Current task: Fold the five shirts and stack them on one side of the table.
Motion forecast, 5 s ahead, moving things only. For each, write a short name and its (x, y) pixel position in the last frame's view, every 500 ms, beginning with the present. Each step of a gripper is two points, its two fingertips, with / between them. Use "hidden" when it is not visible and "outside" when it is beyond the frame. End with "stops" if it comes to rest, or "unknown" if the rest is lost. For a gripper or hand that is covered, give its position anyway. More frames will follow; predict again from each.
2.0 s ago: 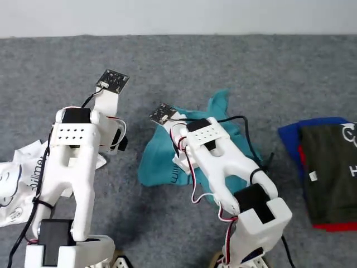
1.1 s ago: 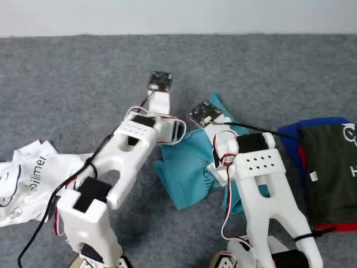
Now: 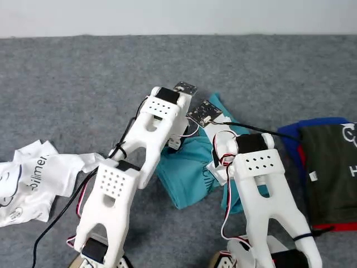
teal shirt: (212, 162) (213, 160) (218, 159) (218, 159) (218, 160) (210, 158) (194, 154) (185, 155) (184, 153) (183, 150) (182, 148)
left gripper: (167, 153)/(172, 153) (161, 141)/(167, 141) (141, 126)/(152, 125) (155, 146)/(167, 151) (166, 165)/(175, 171) (154, 155)/(158, 156) (125, 124)/(129, 124) (112, 125)/(117, 124) (111, 126)/(115, 125) (109, 127)/(114, 126) (108, 127)/(113, 127)
right gripper: (219, 176)/(223, 173) (225, 174)/(229, 169) (250, 165)/(252, 155) (251, 166)/(253, 156) (251, 166)/(253, 156) (251, 166)/(253, 156) (236, 172)/(239, 162) (203, 185)/(207, 176) (186, 191)/(189, 184) (168, 197)/(171, 192) (165, 190)/(168, 186)

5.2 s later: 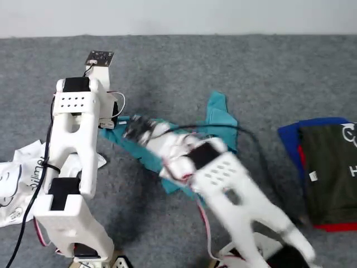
teal shirt: (182, 147) (180, 147) (189, 101) (172, 56) (174, 43) (179, 40) (191, 63) (199, 97) (197, 138) (193, 147) (192, 157)
left gripper: (108, 127)/(113, 127) (115, 125)/(119, 124) (108, 70)/(113, 69) (93, 8)/(98, 6) (92, 3)/(96, 1) (94, 7)/(98, 6) (99, 24)/(104, 23) (98, 64)/(103, 63) (88, 130)/(93, 131) (93, 162)/(98, 163) (100, 157)/(105, 159)
right gripper: (172, 180)/(176, 175) (211, 132)/(214, 127) (252, 60)/(255, 56) (251, 8)/(255, 4) (254, 4)/(258, 0) (266, 9)/(270, 5) (280, 29)/(284, 25) (286, 65)/(290, 61) (269, 138)/(272, 134) (263, 161)/(266, 157) (245, 173)/(249, 169)

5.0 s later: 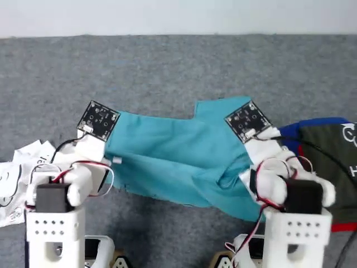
teal shirt: (192, 157) (191, 156) (187, 152) (188, 149) (189, 147) (188, 146) (188, 145) (189, 145) stops
left gripper: (100, 157)/(105, 159) (107, 140)/(111, 141) (108, 126)/(113, 127) (113, 126)/(118, 126) (117, 126)/(121, 126) (116, 125)/(121, 126) (113, 125)/(123, 125) (114, 122)/(127, 121) (106, 125)/(118, 123) (113, 146)/(127, 148) (108, 153)/(120, 155)
right gripper: (245, 173)/(249, 169) (238, 139)/(241, 135) (234, 115)/(238, 111) (231, 109)/(234, 106) (228, 102)/(231, 99) (231, 92)/(234, 88) (233, 96)/(236, 89) (228, 109)/(231, 100) (233, 106)/(237, 96) (252, 108)/(256, 98) (252, 129)/(256, 119)

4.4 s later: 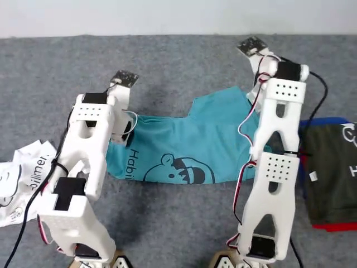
teal shirt: (190, 142) (190, 142) (190, 142) (190, 142) (190, 142) (190, 142) (189, 152) (187, 164) (182, 172) (182, 176) (183, 178)
left gripper: (114, 145)/(128, 146) (109, 152)/(122, 154) (103, 159)/(115, 161) (98, 166)/(109, 169) (98, 167)/(109, 169) (99, 167)/(109, 169) (99, 177)/(107, 179) (98, 188)/(103, 191) (89, 194)/(94, 197) (86, 191)/(93, 193) (81, 179)/(93, 181)
right gripper: (252, 104)/(255, 94) (252, 125)/(256, 115) (252, 145)/(256, 137) (252, 166)/(257, 158) (253, 170)/(258, 163) (255, 174)/(259, 167) (258, 182)/(262, 176) (261, 191)/(265, 187) (260, 200)/(264, 196) (265, 200)/(269, 193) (268, 176)/(273, 165)

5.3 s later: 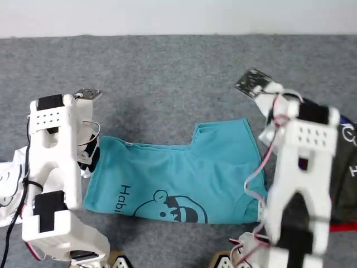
teal shirt: (183, 178) (183, 178) (183, 178) (183, 178) (183, 178) (182, 178) (180, 181) (176, 186) (176, 186) (177, 184) (178, 181)
left gripper: (80, 171)/(92, 172) (86, 169)/(99, 171) (90, 170)/(102, 174) (90, 170)/(102, 174) (90, 170)/(102, 174) (90, 170)/(102, 174) (90, 170)/(102, 174) (90, 170)/(102, 174) (90, 170)/(102, 174) (91, 174)/(103, 178) (81, 173)/(93, 176)
right gripper: (264, 146)/(269, 135) (259, 134)/(263, 124) (248, 128)/(253, 118) (240, 129)/(244, 122) (239, 131)/(242, 127) (239, 135)/(242, 131) (239, 153)/(243, 149) (241, 192)/(244, 189) (240, 190)/(244, 184) (225, 174)/(230, 166) (221, 168)/(226, 160)

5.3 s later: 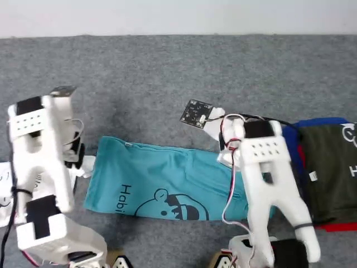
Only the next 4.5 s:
white shirt: (31, 180) (28, 181) (16, 184) (19, 185) stops
left gripper: (66, 167)/(79, 169) (60, 172)/(72, 173) (27, 178)/(39, 176) (62, 178)/(75, 178) (85, 178)/(98, 180) (91, 178)/(100, 181) (93, 178)/(99, 181) (72, 176)/(79, 178) (54, 175)/(63, 176) (81, 173)/(93, 175)
right gripper: (226, 169)/(230, 160) (225, 172)/(229, 162) (225, 173)/(230, 164) (225, 175)/(230, 166) (226, 180)/(230, 171) (227, 184)/(231, 175) stops

